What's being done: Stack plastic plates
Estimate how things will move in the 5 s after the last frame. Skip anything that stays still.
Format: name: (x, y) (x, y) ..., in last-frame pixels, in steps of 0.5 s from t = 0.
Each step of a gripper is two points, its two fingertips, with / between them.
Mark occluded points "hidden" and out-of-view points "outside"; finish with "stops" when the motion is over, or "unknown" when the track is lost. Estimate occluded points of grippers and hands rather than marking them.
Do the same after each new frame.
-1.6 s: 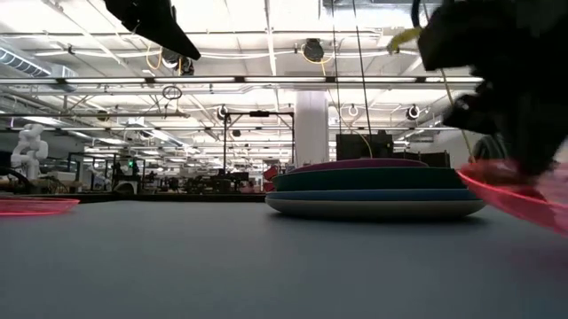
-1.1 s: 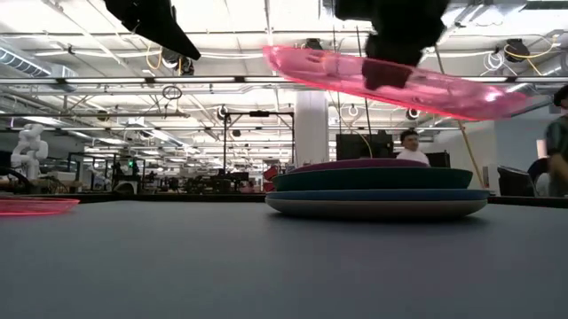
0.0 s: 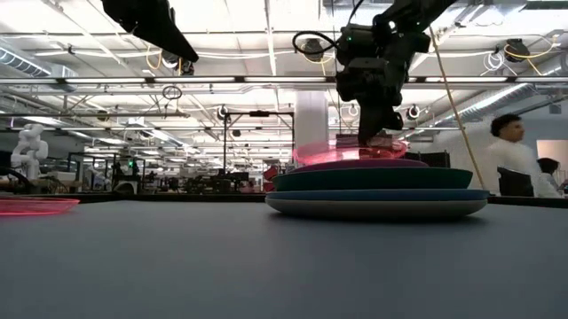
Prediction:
translucent pink plate: (18, 206) (18, 206) (18, 206) (18, 206) (18, 206) (18, 206) (19, 206) (24, 204) (63, 187) (179, 129) (288, 86)
robot's left gripper: (199, 59)/(198, 59) (199, 59)/(198, 59) (199, 59)/(198, 59) (198, 60)/(198, 58) (153, 98)/(154, 95) (23, 157)/(22, 159) (31, 188)/(28, 194) (36, 215)/(35, 223) (43, 212)/(43, 212) (163, 112)/(163, 112) (296, 71)/(296, 71)
robot's right gripper: (361, 141)/(361, 142) (365, 148)/(368, 151) (356, 145)/(358, 149) (331, 117)/(329, 122) (317, 92)/(312, 97) (306, 97)/(301, 100) (324, 97)/(317, 102) (326, 94)/(319, 99) (326, 94)/(319, 99) (380, 91)/(371, 96) (421, 3)/(407, 12)

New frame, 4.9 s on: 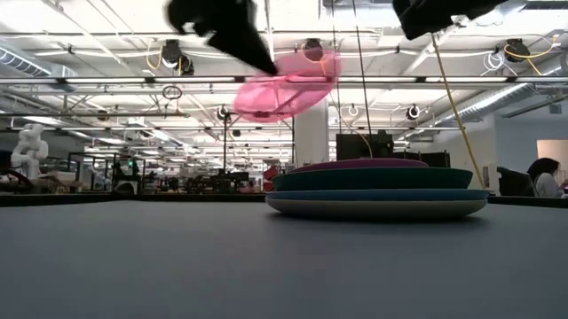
robot's left gripper: (274, 72)/(274, 72) (326, 110)/(327, 111) (309, 117)/(309, 118) (240, 75)/(238, 75) (172, 39)/(169, 36) (142, 56)/(138, 53) (140, 80)/(136, 76) (142, 97)/(140, 93) (146, 106)/(146, 105) stops
robot's right gripper: (413, 9)/(399, 18) (434, 10)/(421, 18) (432, 15)/(419, 23) (443, 33)/(432, 38) (460, 53)/(452, 58) (458, 75)/(452, 78) (446, 81)/(441, 83) (439, 86)/(437, 88) stops

